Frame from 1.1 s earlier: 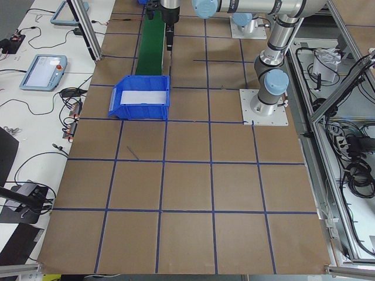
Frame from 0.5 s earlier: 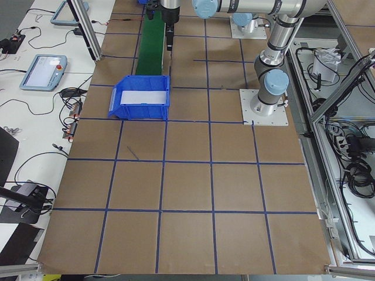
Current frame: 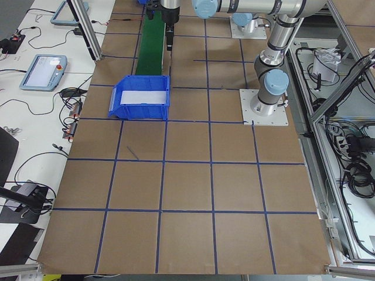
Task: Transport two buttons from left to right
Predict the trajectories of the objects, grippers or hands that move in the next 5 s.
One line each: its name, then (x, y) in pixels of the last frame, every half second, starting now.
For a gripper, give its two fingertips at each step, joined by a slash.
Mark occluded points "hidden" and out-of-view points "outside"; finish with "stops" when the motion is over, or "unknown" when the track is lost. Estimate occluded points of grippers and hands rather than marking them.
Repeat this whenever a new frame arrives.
robot's right gripper: outside outside outside outside outside outside outside outside (141, 2)/outside outside outside

